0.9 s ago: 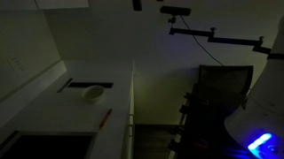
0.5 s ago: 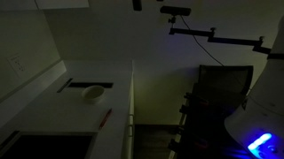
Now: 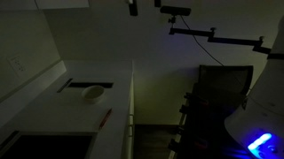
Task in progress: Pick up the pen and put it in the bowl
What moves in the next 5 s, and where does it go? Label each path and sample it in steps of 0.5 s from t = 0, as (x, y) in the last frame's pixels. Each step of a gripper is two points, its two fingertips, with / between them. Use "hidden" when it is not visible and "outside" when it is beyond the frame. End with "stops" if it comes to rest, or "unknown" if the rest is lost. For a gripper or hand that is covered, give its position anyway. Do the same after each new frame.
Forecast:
red pen: (105, 119) (105, 119) (105, 119) (105, 119) (105, 119) (105, 119) (105, 119) (104, 119) (101, 110) (102, 95) (100, 90)
gripper: (155, 8)/(133, 15) (139, 57)/(114, 62) (130, 90)/(108, 91) (129, 91)/(108, 92) (127, 100)/(108, 100) (117, 106)/(101, 105) (111, 113)/(103, 112) (108, 114)/(105, 114) (104, 108)/(102, 108) (107, 89)/(104, 88) (106, 79)/(104, 78)

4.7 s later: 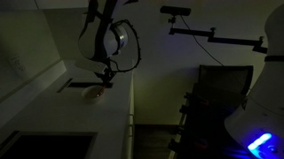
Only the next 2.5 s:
red pen: (102, 90) (99, 89) (97, 89) (95, 89) (98, 91) (98, 91)
gripper: (108, 84)/(105, 83) (106, 79)/(104, 78) (102, 82)/(101, 81) (100, 84)/(99, 83) (99, 87)/(95, 84) (98, 84)/(88, 80)

